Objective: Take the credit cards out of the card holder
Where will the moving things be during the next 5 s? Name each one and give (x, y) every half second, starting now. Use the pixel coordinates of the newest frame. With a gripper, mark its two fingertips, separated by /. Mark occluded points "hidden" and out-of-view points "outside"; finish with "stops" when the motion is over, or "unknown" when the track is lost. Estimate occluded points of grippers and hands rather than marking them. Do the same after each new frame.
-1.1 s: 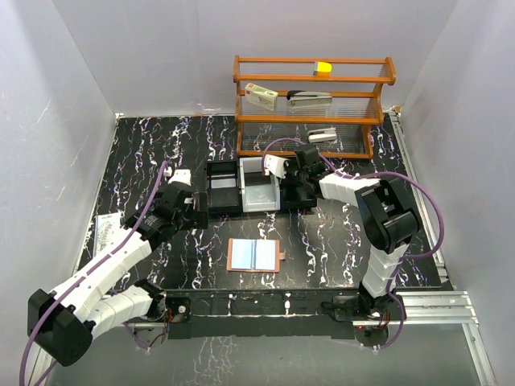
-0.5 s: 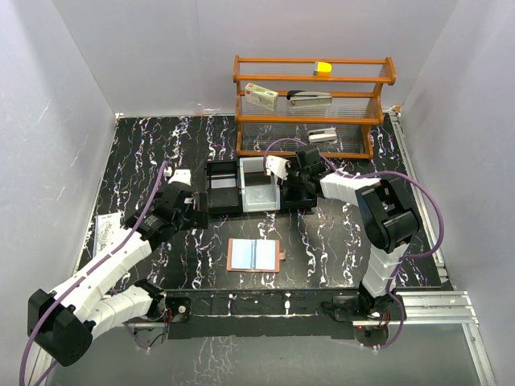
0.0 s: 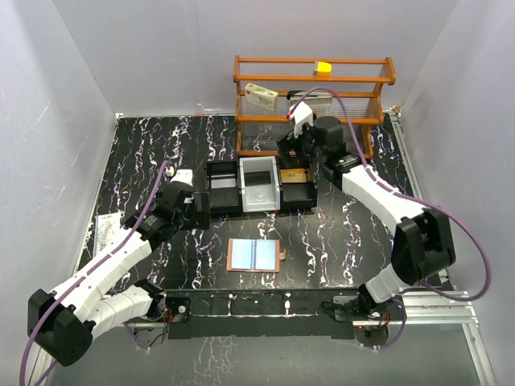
robot's left gripper: (176, 217)/(206, 217) (187, 220)/(216, 220) (210, 231)/(234, 228) (215, 239)/(236, 235) (224, 245)/(238, 242) (228, 256)/(236, 254) (230, 256)/(237, 254) (238, 253)/(242, 252) (239, 251)/(240, 251) (231, 254)/(241, 253) (215, 248)/(233, 247)
robot's right gripper: (278, 151)/(299, 137) (268, 204)/(284, 209) (260, 236)/(275, 238) (263, 251)/(277, 253) (264, 255)/(276, 256) (262, 255)/(272, 256) (257, 257)/(264, 258) (257, 257)/(263, 258) (258, 257)/(264, 257) (259, 255)/(265, 256) (271, 248)/(279, 248)

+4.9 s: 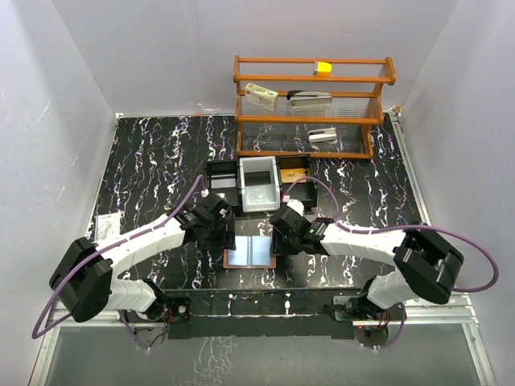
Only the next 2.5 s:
robot's left gripper: (215, 248)/(234, 247) (222, 248)/(235, 248) (212, 235)/(237, 235) (159, 197)/(191, 188) (144, 191)/(178, 179) (136, 177)/(171, 164)
robot's right gripper: (271, 250)/(279, 250) (249, 250)/(256, 250) (259, 243)/(269, 241) (298, 177)/(331, 178) (320, 151)/(354, 152) (328, 139)/(364, 140)

